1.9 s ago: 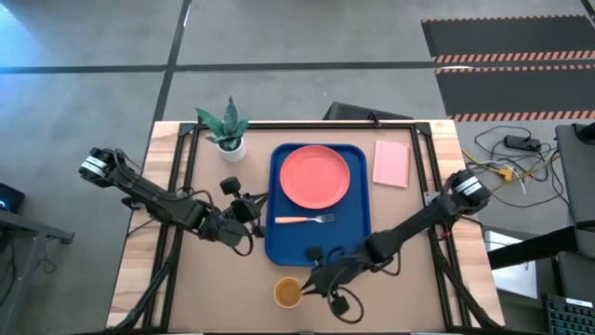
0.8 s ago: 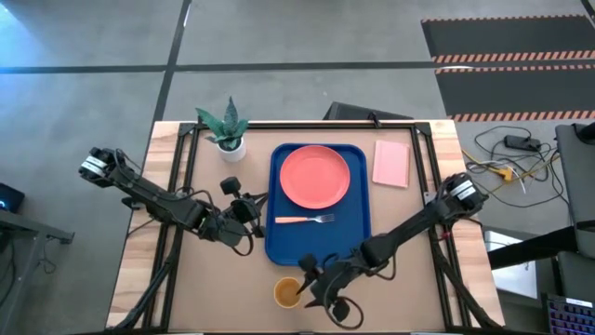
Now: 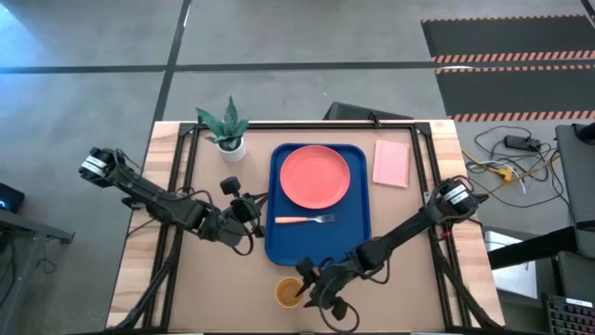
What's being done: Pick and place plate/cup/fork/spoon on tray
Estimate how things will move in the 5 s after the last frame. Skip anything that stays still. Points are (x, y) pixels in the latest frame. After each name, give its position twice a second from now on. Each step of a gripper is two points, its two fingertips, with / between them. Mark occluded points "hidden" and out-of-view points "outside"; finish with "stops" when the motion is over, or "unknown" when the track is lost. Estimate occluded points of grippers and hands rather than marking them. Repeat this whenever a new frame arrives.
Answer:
orange cup: (289, 292) (291, 291) (293, 289) (296, 288) (299, 288) stops
robot's left gripper: (269, 193)/(269, 193) (269, 193)/(269, 193) (269, 193)/(269, 193) (270, 195)/(270, 195) (273, 203)/(273, 203) (266, 256)/(266, 256) stops
robot's right gripper: (302, 306)/(296, 297) (300, 302)/(299, 301) (300, 302)/(300, 302) (304, 303)/(304, 303) (302, 297)/(302, 297) (300, 276)/(300, 276) (293, 266)/(290, 256) (295, 268)/(290, 254) (295, 280)/(289, 269) (298, 285)/(293, 277) (298, 285)/(295, 281)

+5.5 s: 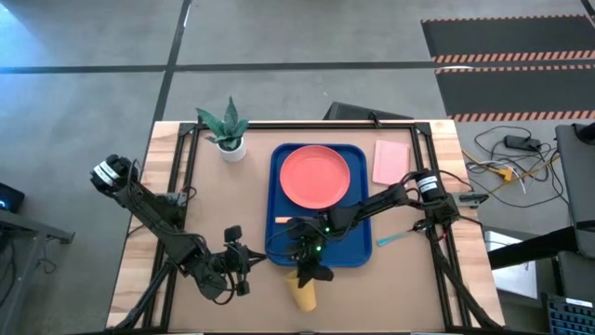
orange cup: (302, 290) (300, 279) (316, 250) (341, 234) (350, 234) stops
robot's right gripper: (297, 285)/(297, 285) (300, 282)/(300, 282) (318, 263)/(318, 263) (338, 246)/(338, 246) (347, 246)/(347, 246) (351, 247)/(351, 247) (349, 249)/(349, 249) (349, 250)/(349, 248) (348, 253)/(348, 246) (355, 248)/(355, 242) (387, 231)/(388, 230)

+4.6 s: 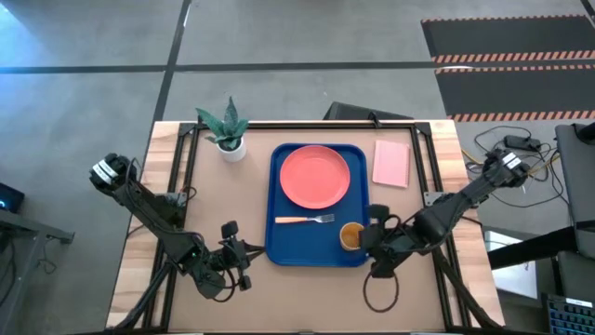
spoon with teal handle: hidden (403, 234) (403, 234) (403, 234) (403, 234) (401, 235) (400, 230) (399, 215) (377, 195) (337, 199) (312, 212)
robot's left gripper: (266, 248)/(266, 248) (266, 249)/(266, 249) (266, 248)/(266, 248) (266, 248)/(266, 248) (266, 248)/(266, 248) (266, 248)/(266, 248) (266, 248)/(266, 248) (266, 248)/(266, 248) (265, 243)/(265, 243) (257, 227)/(257, 227) (256, 226)/(256, 226)
robot's right gripper: (360, 246)/(360, 241) (392, 231)/(392, 230) (400, 239)/(400, 232) (401, 243)/(401, 233) (402, 240)/(402, 234) (400, 241)/(400, 240) (399, 238)/(399, 238) (394, 217)/(394, 217) (372, 195)/(372, 195) (333, 199)/(333, 199) (310, 213)/(310, 212)

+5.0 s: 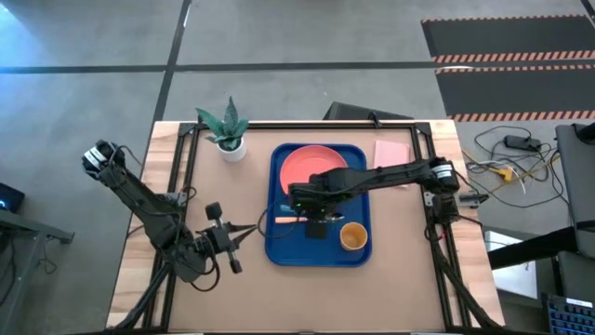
spoon with teal handle: (312, 212) (302, 225) (303, 232) (305, 235) stops
robot's left gripper: (256, 226)/(256, 226) (256, 226)/(256, 226) (257, 226)/(257, 226) (256, 227)/(256, 227) (256, 228)/(256, 228) (256, 228)/(256, 228) (257, 229)/(257, 229) (258, 234)/(258, 234) (264, 261)/(264, 261) (252, 215)/(252, 215) (230, 203)/(230, 203)
robot's right gripper: (310, 213)/(310, 212) (299, 226)/(299, 226) (300, 232)/(300, 232) (301, 231)/(301, 231) (303, 232)/(303, 232) (303, 237)/(303, 234) (301, 236)/(302, 229) (304, 233)/(303, 226) (330, 211)/(330, 206) (347, 195)/(347, 194) (361, 194)/(361, 194)

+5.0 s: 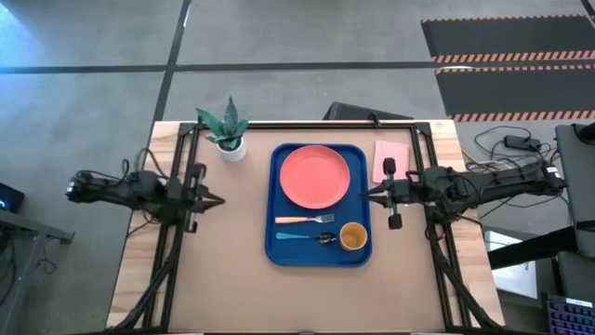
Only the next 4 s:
robot's right gripper: (361, 194)/(361, 194) (374, 192)/(374, 192) (383, 195)/(383, 195) (379, 209)/(379, 209) stops

